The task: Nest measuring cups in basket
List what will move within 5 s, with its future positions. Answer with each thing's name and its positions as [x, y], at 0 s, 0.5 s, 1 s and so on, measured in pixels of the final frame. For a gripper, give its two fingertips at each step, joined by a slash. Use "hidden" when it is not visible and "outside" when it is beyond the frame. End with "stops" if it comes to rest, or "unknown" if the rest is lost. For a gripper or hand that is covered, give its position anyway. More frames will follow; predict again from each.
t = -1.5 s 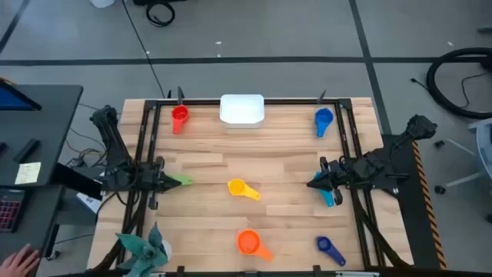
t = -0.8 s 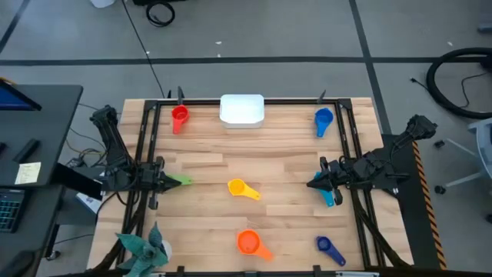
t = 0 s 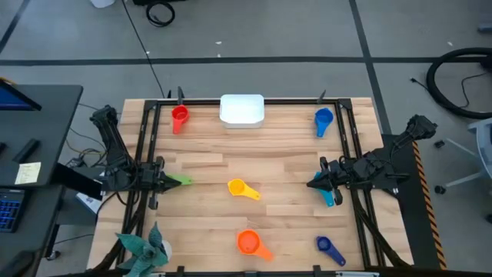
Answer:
robot's left gripper: [181, 184]/[181, 184] [181, 184]/[181, 184] [179, 182]/[179, 183] [167, 151]/[167, 151] [196, 166]/[196, 166] [223, 189]/[223, 191] [229, 200]/[227, 208] [238, 211]/[235, 217] [248, 217]/[246, 224] [248, 223]/[247, 230] [248, 226]/[247, 233]

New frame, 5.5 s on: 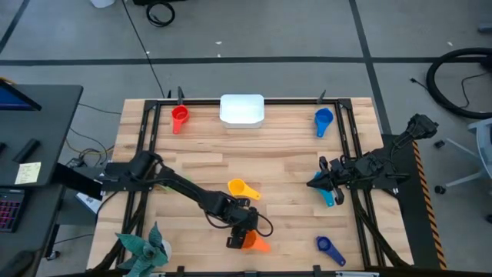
orange measuring cup: [251, 240] [252, 235] [258, 222] [253, 227] stops
robot's left gripper: [248, 227]/[247, 233] [251, 223]/[251, 224] [255, 212]/[255, 214] [256, 215]/[255, 220] [256, 213]/[254, 220] [255, 210]/[253, 217] [239, 201]/[237, 207] [227, 198]/[225, 204] [228, 191]/[226, 198] [217, 175]/[216, 183] [199, 180]/[196, 188]

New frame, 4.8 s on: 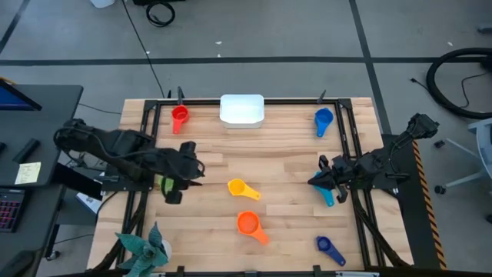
robot's left gripper: [204, 178]/[202, 186] [186, 176]/[184, 184] [179, 183]/[177, 190] [179, 185]/[177, 191] [179, 185]/[177, 192] [181, 181]/[179, 188] stops
robot's right gripper: [308, 182]/[307, 182] [308, 181]/[308, 180] [309, 157]/[309, 156] [320, 131]/[321, 130] [332, 111]/[332, 111] [334, 104]/[334, 103] [318, 106]/[322, 103] [312, 109]/[318, 106] [314, 115]/[319, 112] stops

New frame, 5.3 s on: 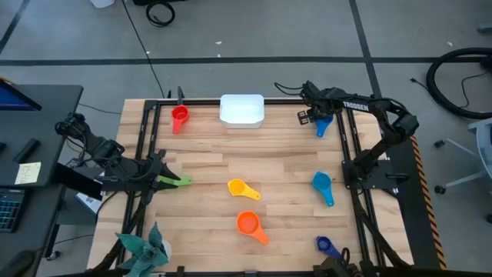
bright blue measuring cup: [323, 121] [323, 121] [323, 120] [324, 120] [319, 122] [309, 130] [296, 149] [283, 167] [266, 187] [252, 207] [252, 220]
robot's right gripper: [314, 118]/[319, 116] [314, 118]/[320, 116] [313, 119]/[318, 117] [315, 118]/[315, 118] [312, 124]/[313, 124] [302, 130]/[303, 129] [290, 147]/[290, 146] [272, 169]/[272, 168] [252, 194]/[252, 193] [239, 219]/[239, 218] [242, 225]/[242, 225]

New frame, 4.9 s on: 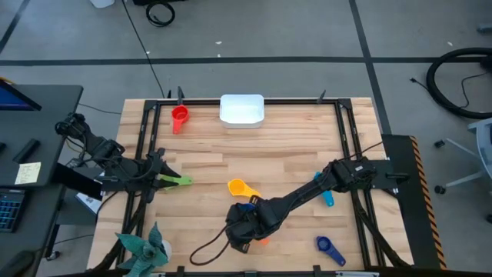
robot's left gripper: [181, 178]/[180, 185] [181, 178]/[180, 185] [181, 178]/[180, 185] [181, 178]/[180, 185] [181, 178]/[180, 185] [181, 178]/[180, 185] [181, 178]/[180, 185] [181, 178]/[180, 185] [181, 177]/[180, 184] [180, 144]/[182, 151] [169, 110]/[175, 114]
robot's right gripper: [242, 225]/[242, 224] [243, 227]/[243, 227] [246, 226]/[246, 225] [247, 228]/[248, 226] [246, 226]/[248, 223] [248, 225]/[249, 221] [249, 223]/[250, 220] [256, 199]/[257, 194] [275, 185]/[275, 180] [285, 192]/[284, 187] [283, 182]/[283, 177]

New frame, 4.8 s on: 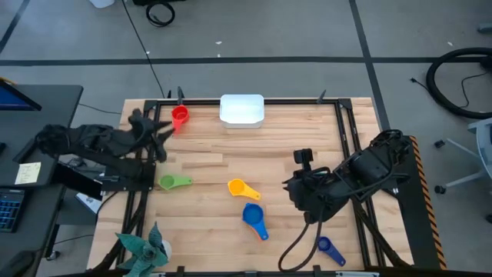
robot's left gripper: [173, 121]/[177, 127] [176, 108]/[182, 111] [177, 107]/[183, 108] [193, 92]/[198, 94] [175, 90]/[181, 92] [180, 96]/[186, 97] [194, 109]/[200, 112] [190, 110]/[196, 111] [182, 117]/[188, 119] [186, 117]/[192, 119] [189, 122]/[195, 123]
robot's right gripper: [284, 187]/[284, 182] [286, 169]/[286, 165] [288, 166]/[289, 161] [288, 167]/[289, 163] [288, 168]/[289, 163] [289, 169]/[289, 165] stops

